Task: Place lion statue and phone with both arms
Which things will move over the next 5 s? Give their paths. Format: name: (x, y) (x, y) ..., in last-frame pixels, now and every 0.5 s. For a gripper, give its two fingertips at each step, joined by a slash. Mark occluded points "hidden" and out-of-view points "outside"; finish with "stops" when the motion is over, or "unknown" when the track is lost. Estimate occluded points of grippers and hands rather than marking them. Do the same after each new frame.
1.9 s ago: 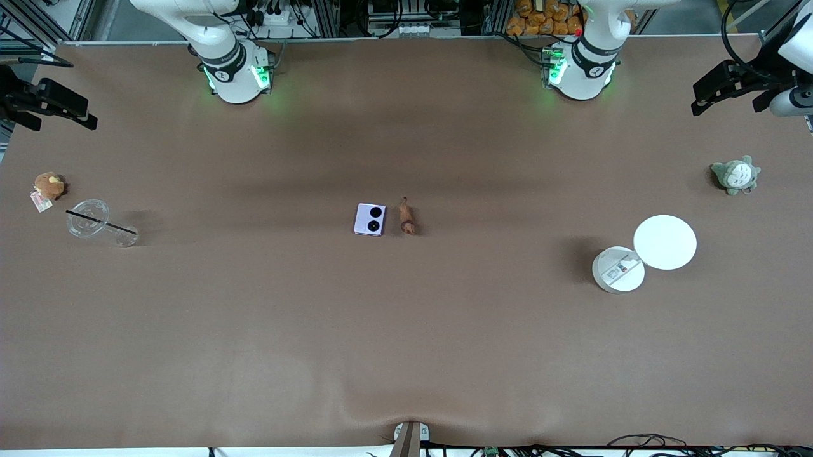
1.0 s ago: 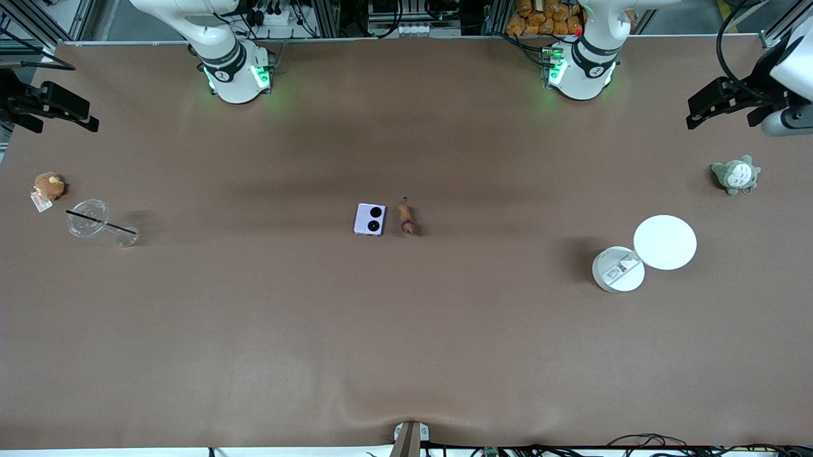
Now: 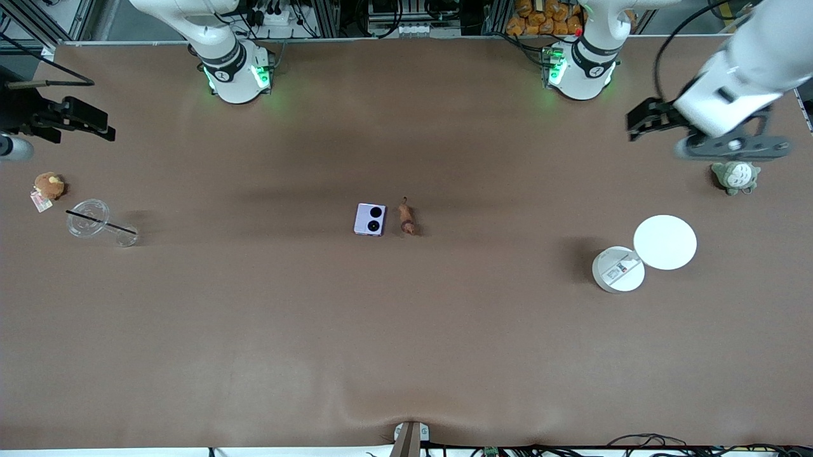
robot's left gripper: (629, 140)/(682, 141) (535, 172)/(582, 172) (444, 203)/(484, 201) (406, 220)/(441, 214) (394, 229)/(428, 221) (392, 227)/(424, 220) (396, 226)/(422, 221) (410, 237)/(423, 234) (456, 258)/(470, 255) (511, 279)/(525, 277) (544, 283)/(559, 282)
robot's right gripper: (64, 138)/(113, 136) (79, 145)/(127, 143) (83, 145)/(129, 143) (86, 145)/(133, 143) (107, 146)/(151, 145) (146, 151)/(191, 152) (214, 175)/(257, 178) (267, 203)/(306, 205) (312, 202)/(348, 203) (345, 217)/(377, 220) (350, 217)/(381, 220)

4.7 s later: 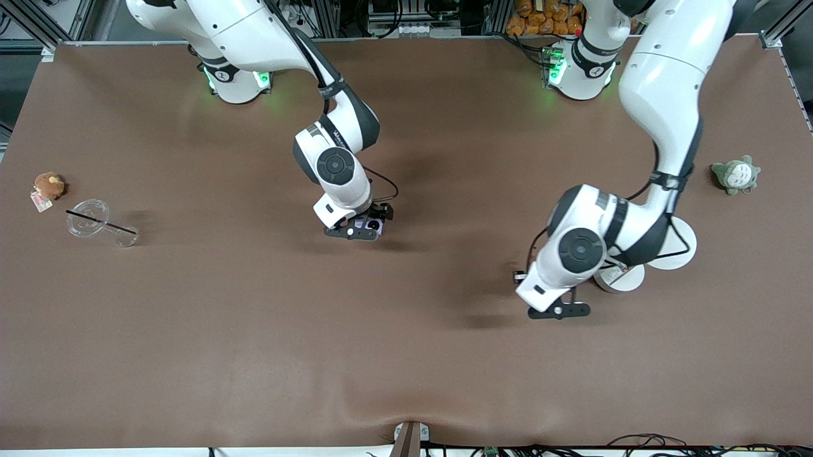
lavender flip phone: (370, 220) (370, 220) (370, 220) (368, 220) (339, 234) (257, 263) (190, 277) (164, 267) (161, 250) stops
robot's left gripper: (530, 283)/(545, 282) (555, 283)/(569, 282) (560, 285)/(574, 285) (565, 281)/(578, 281) (569, 279)/(584, 280) (564, 277)/(599, 279) (572, 266)/(613, 269) (575, 244)/(621, 247) (647, 214)/(702, 211) (676, 188)/(734, 181) (697, 172)/(752, 166)
robot's right gripper: (350, 216)/(382, 219) (350, 217)/(381, 221) (352, 219)/(383, 224) (355, 220)/(383, 224) (340, 229)/(368, 235) (224, 270)/(255, 270) (174, 290)/(205, 286) (151, 270)/(180, 267) (148, 252)/(176, 252) (146, 243)/(177, 243) (122, 260)/(158, 258)

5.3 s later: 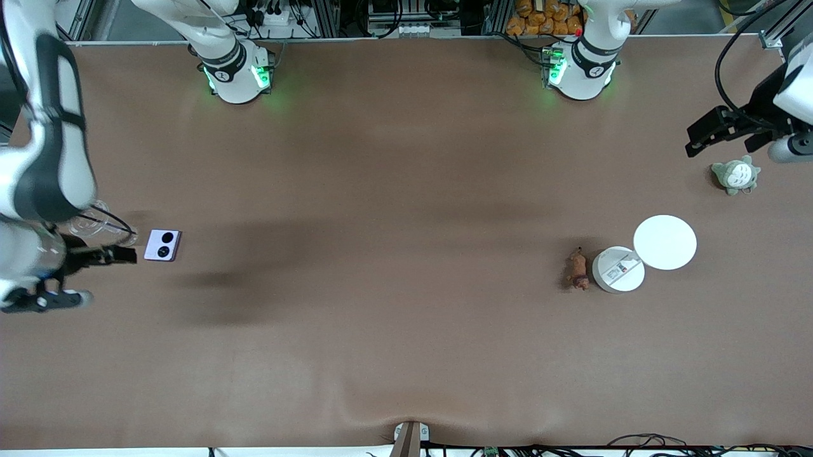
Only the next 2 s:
robot's right gripper: (91, 263)/(135, 259) (70, 207)/(121, 199) (71, 151)/(122, 149) (68, 151)/(118, 150) (63, 152)/(113, 150)

